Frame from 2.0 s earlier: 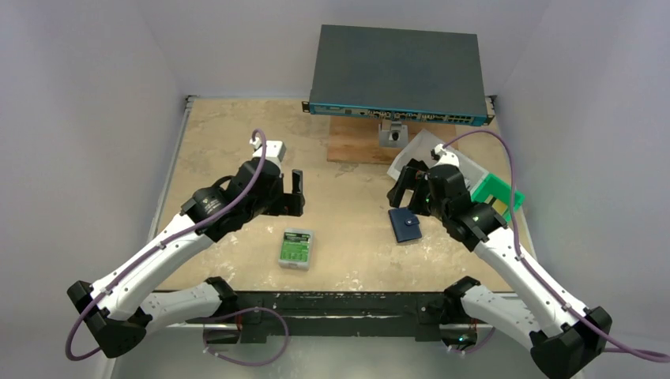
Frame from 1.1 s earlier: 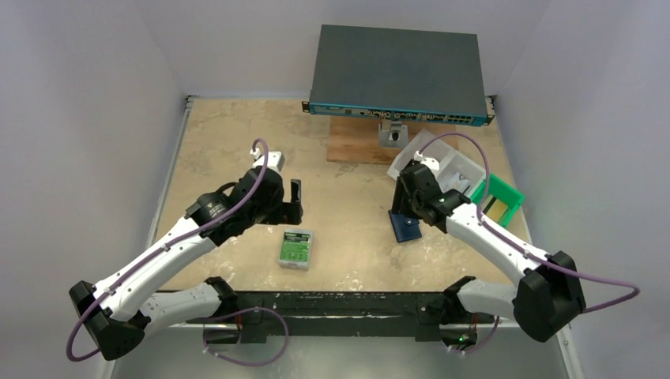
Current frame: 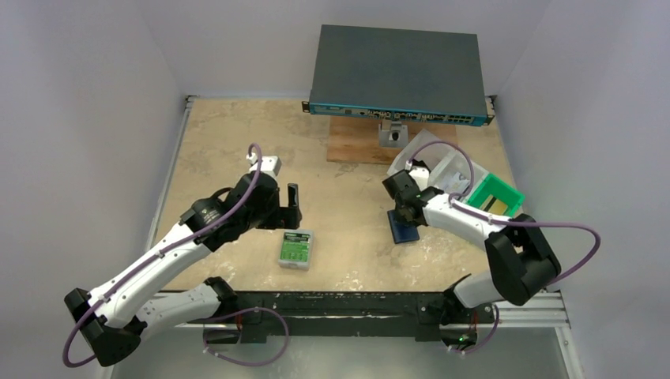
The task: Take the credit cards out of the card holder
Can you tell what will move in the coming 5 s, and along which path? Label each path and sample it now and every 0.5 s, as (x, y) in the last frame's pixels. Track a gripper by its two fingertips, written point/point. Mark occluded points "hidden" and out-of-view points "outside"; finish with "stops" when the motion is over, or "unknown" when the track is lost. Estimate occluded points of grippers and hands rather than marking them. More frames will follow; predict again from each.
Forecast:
dark blue card holder: (403, 226) (390, 237) (391, 236) (392, 235) (392, 234) (392, 234) (379, 241) (350, 255) stops
robot's left gripper: (269, 214)/(301, 216) (285, 229)/(313, 230) (297, 234)/(324, 235) (296, 234)/(324, 236) (296, 235)/(324, 237) (296, 235)/(323, 237) (297, 235)/(324, 237) (300, 239)/(325, 240) (297, 240)/(316, 241) (295, 245)/(312, 245) (300, 247)/(313, 247)
robot's right gripper: (404, 218)/(404, 218) (364, 228)/(364, 228) (383, 227)/(392, 228) (388, 230)/(396, 230) (390, 227)/(399, 227) (393, 223)/(400, 224) (384, 230)/(388, 231) (353, 239)/(359, 241) (348, 244)/(355, 243) (346, 253)/(352, 250) (348, 251)/(351, 250)

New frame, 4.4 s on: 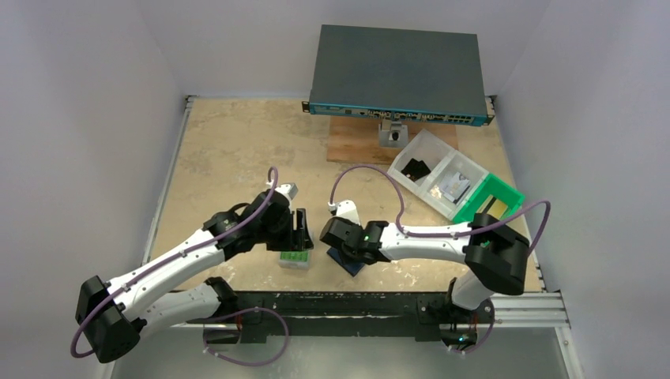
robot's left gripper: (295, 245)/(312, 245) (298, 247)/(312, 247) (317, 248)/(324, 248) (331, 246)/(332, 246) stops
robot's right gripper: (346, 253)/(353, 250) (348, 251)/(351, 250) (343, 249)/(346, 249) (347, 251)/(347, 251) (340, 240)/(351, 239) (344, 247)/(352, 245) (347, 245)/(347, 245) (347, 249)/(357, 247) stops

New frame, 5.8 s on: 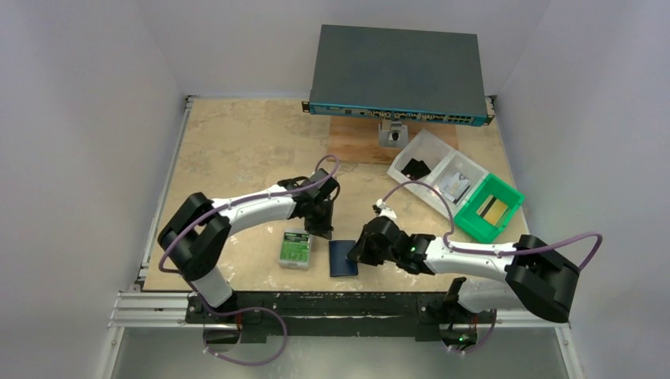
dark blue card holder: (343, 258) (344, 256) (346, 254) (348, 250) (350, 246) (352, 243) (348, 240) stops
clear box with green label: (295, 248) (295, 248) (294, 248) (282, 247) stops
robot's left gripper: (331, 237)/(331, 237) (333, 247)/(333, 247) (325, 246)/(325, 246) (306, 245)/(307, 245) (307, 244)/(308, 244) (331, 239)/(332, 239) (334, 239)/(335, 239) (326, 237)/(329, 238) (324, 236)/(326, 237) (331, 232)/(332, 232) (344, 234)/(345, 235)
robot's right gripper: (350, 256)/(350, 256) (354, 256)/(354, 256) (358, 242)/(358, 242) (348, 233)/(348, 233) (382, 242)/(382, 242) (377, 250)/(377, 250) (366, 245)/(366, 245) stops

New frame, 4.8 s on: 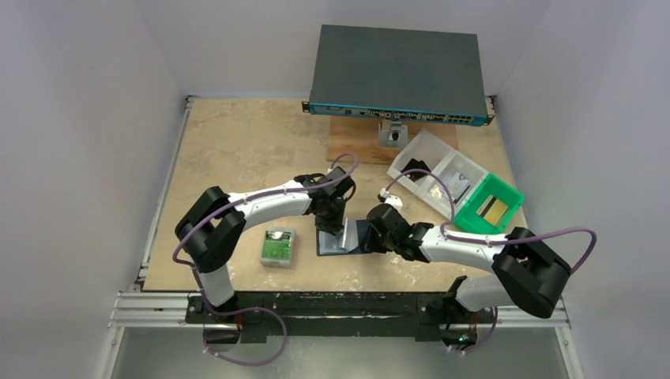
robot's left gripper: (338, 234)/(339, 234) (352, 236)/(354, 236) (359, 237)/(366, 237) (364, 240)/(369, 240) (355, 222)/(362, 222) (328, 228)/(335, 228) (327, 233)/(329, 233) (335, 241)/(335, 241) (329, 241)/(330, 241) (330, 240)/(330, 240) (334, 242)/(334, 242)
robot's right gripper: (363, 243)/(363, 243) (367, 244)/(367, 244) (364, 233)/(369, 234) (365, 237)/(368, 237) (355, 238)/(359, 238) (340, 242)/(343, 242) (338, 243)/(347, 243) (331, 246)/(337, 246) (338, 248)/(338, 248) (339, 250)/(341, 251) (342, 242)/(349, 242)

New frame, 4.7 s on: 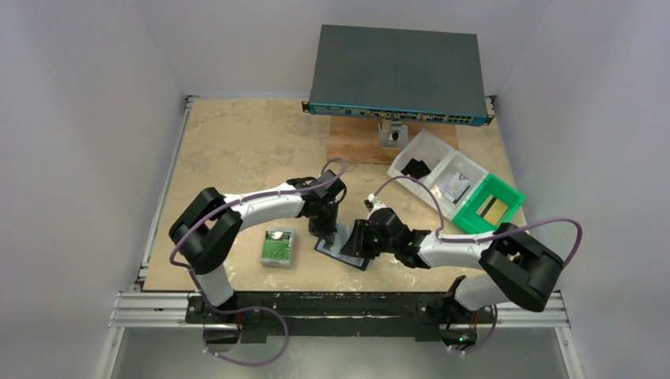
dark blue card holder: (344, 247) (344, 247) (344, 246) (344, 246) (344, 246) (345, 247) (347, 247) (351, 253) (355, 258) stops
dark grey credit card: (332, 239) (332, 239) (334, 240) (336, 241) (336, 241) (337, 241) (338, 242) (343, 250) (347, 257) stops
robot's left gripper: (333, 241)/(333, 241) (337, 241)/(337, 241) (351, 240)/(351, 240) (361, 250)/(361, 250) (352, 243)/(353, 243) (329, 228)/(329, 228) (330, 236)/(330, 237) (328, 255)/(328, 255) (329, 255)/(330, 255) (337, 257)/(337, 257) (339, 256)/(339, 256)
robot's right gripper: (341, 251)/(346, 251) (348, 240)/(356, 241) (362, 235)/(370, 236) (363, 237)/(368, 238) (355, 239)/(356, 239) (351, 243)/(353, 243) (346, 238)/(351, 240) (346, 243)/(351, 244) (351, 250)/(357, 251) stops

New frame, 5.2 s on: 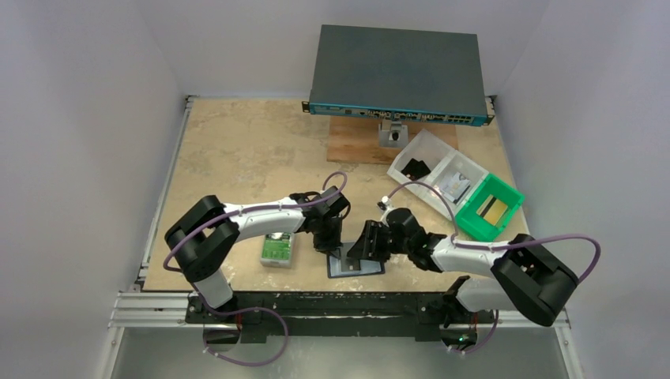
robot's right gripper: (348, 254)/(356, 256) (357, 259)/(360, 260) (358, 260)/(360, 261) (359, 261)/(359, 261) (364, 258)/(364, 258) (359, 257)/(362, 259) (362, 257)/(362, 257) (367, 257)/(367, 257) (367, 259)/(369, 259) (364, 258)/(365, 259) (362, 257)/(364, 258)

